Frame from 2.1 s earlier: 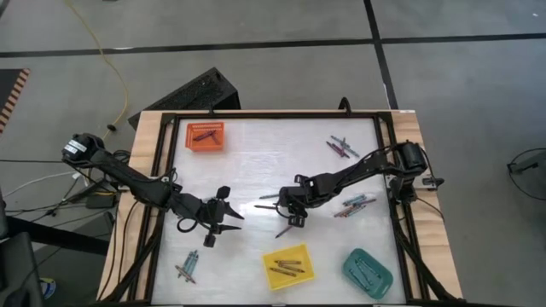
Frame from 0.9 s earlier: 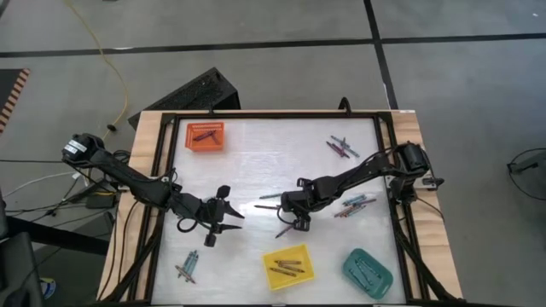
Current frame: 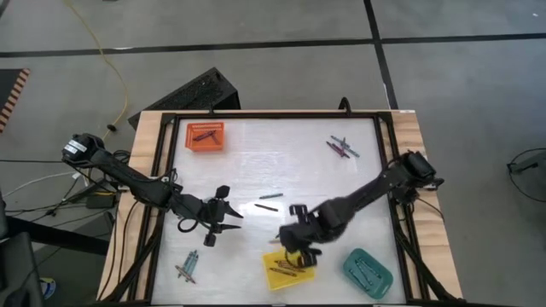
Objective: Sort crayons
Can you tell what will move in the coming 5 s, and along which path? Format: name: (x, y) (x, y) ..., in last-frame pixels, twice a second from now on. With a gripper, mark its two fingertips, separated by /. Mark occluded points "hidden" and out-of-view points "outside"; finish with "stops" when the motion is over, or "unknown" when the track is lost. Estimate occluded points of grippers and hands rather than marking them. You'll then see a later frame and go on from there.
brown crayon: (281, 240) (286, 262) (288, 263) (288, 261) (288, 258) stops
teal crayon: (271, 195) (271, 195) (271, 195) (271, 195) (271, 195) (271, 195) hidden hidden hidden hidden (266, 178)
left gripper: (244, 217)/(241, 227) (244, 214)/(242, 223) (246, 208)/(245, 217) (247, 205)/(246, 215) (248, 199)/(248, 209) (262, 192)/(259, 201) (273, 192)/(269, 201) (270, 192)/(269, 201) (267, 189)/(267, 194) (263, 174)/(263, 177) (266, 176)/(266, 179)
right gripper: (282, 238)/(283, 241) (291, 259)/(292, 263) (293, 261)/(293, 264) (292, 259)/(294, 265) (297, 251)/(300, 260) (305, 238)/(308, 248) (309, 238)/(311, 248) stops

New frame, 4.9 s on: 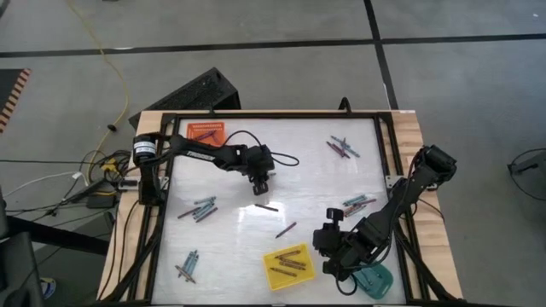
teal crayon: (264, 176) (270, 185) (275, 195) (280, 205) (288, 217) (285, 226) (282, 231) (283, 231) (301, 239) hidden hidden
left gripper: (264, 174)/(264, 177) (271, 184)/(271, 187) (278, 194)/(277, 197) (284, 204)/(283, 206) (288, 217)/(288, 220) (286, 225)/(284, 228) (282, 229)/(281, 232) (284, 229)/(281, 233) (282, 229)/(274, 238) (275, 229)/(266, 239) (270, 229)/(262, 239)
right gripper: (314, 239)/(316, 249) (311, 229)/(310, 239) (307, 218)/(304, 229) (304, 208)/(299, 219) (294, 211)/(289, 222) (280, 217)/(276, 230) (276, 223)/(276, 231) (279, 225)/(279, 231) (298, 236)/(297, 240) (331, 251)/(331, 255) (358, 269)/(360, 271)

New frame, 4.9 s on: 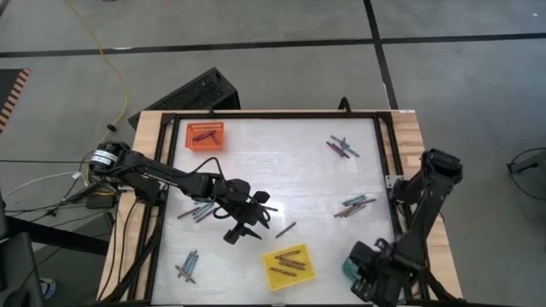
left gripper: (270, 229)/(262, 239) (270, 228)/(262, 238) (262, 223)/(254, 233) (259, 216)/(252, 226) (264, 205)/(258, 215) (263, 203)/(259, 214) (261, 204)/(259, 210) (260, 204)/(259, 207) (255, 192)/(254, 196) (242, 164)/(241, 167) (224, 142)/(224, 145)
right gripper: (357, 268)/(358, 270) (363, 272)/(365, 275) (361, 271)/(367, 276) (357, 264)/(362, 271) (350, 249)/(347, 256) (341, 240)/(337, 249) (338, 238)/(334, 247) stops

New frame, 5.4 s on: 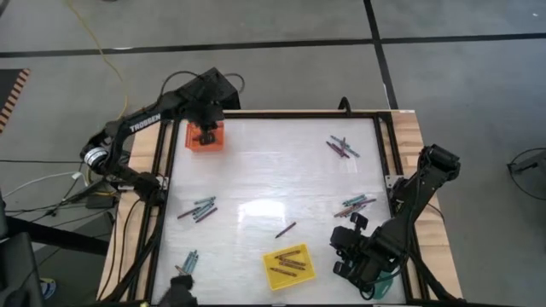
left gripper: (210, 130)/(211, 134) (207, 133)/(207, 136) (206, 135)/(208, 138) (206, 132)/(210, 141) (213, 130)/(218, 138) (228, 131)/(231, 141) (255, 164)/(254, 173) (277, 193)/(273, 204) (279, 213)/(271, 226) (281, 233)/(270, 248) (283, 248)/(270, 264)
right gripper: (334, 239)/(330, 247) (334, 238)/(329, 247) (333, 237)/(329, 246) (331, 234)/(328, 243) (318, 214)/(317, 223) (310, 184)/(308, 194) (323, 164)/(323, 174) (335, 148)/(334, 157) (336, 147)/(335, 155) stops

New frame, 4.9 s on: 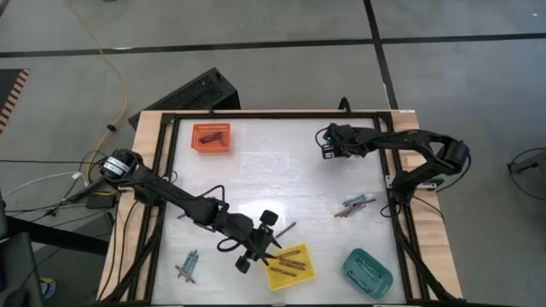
purple crayon: hidden hidden hidden hidden hidden hidden hidden (307, 215) (301, 211) (293, 208) (290, 210)
left gripper: (282, 249)/(269, 265) (283, 248)/(270, 264) (282, 247)/(270, 264) (282, 247)/(270, 264) (282, 247)/(270, 264) (281, 247)/(271, 265) (278, 245)/(273, 266) (272, 240)/(275, 267) (278, 218)/(279, 238) (285, 199)/(283, 211) (287, 207)/(284, 215)
right gripper: (338, 144)/(335, 152) (340, 146)/(337, 153) (340, 148)/(338, 154) (340, 150)/(338, 154) (338, 149)/(336, 152) (331, 148)/(330, 151) (321, 154)/(319, 157) (313, 204)/(312, 207) (305, 211)/(304, 214) (296, 206)/(295, 211) (290, 207)/(288, 212)

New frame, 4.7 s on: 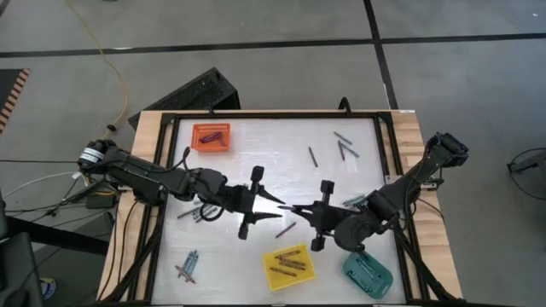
purple crayon: (291, 209) (289, 211) (288, 212) (288, 212) (293, 224) (294, 233) stops
purple crayon: (286, 229) (286, 229) (286, 229) (286, 229) (282, 227) (272, 218) hidden hidden hidden hidden hidden
left gripper: (286, 204)/(283, 216) (287, 209)/(284, 215) (287, 211)/(285, 215) (287, 210)/(285, 214) (274, 189)/(273, 191) (265, 181)/(264, 188) (266, 204)/(265, 214) (261, 206)/(256, 217) (254, 208)/(252, 213) (250, 200)/(248, 203) (240, 173)/(239, 177)
right gripper: (292, 206)/(290, 211) (288, 207)/(286, 212) (286, 209)/(285, 214) (287, 207)/(286, 213) (298, 190)/(296, 197) (309, 189)/(305, 196) (313, 193)/(310, 200) stops

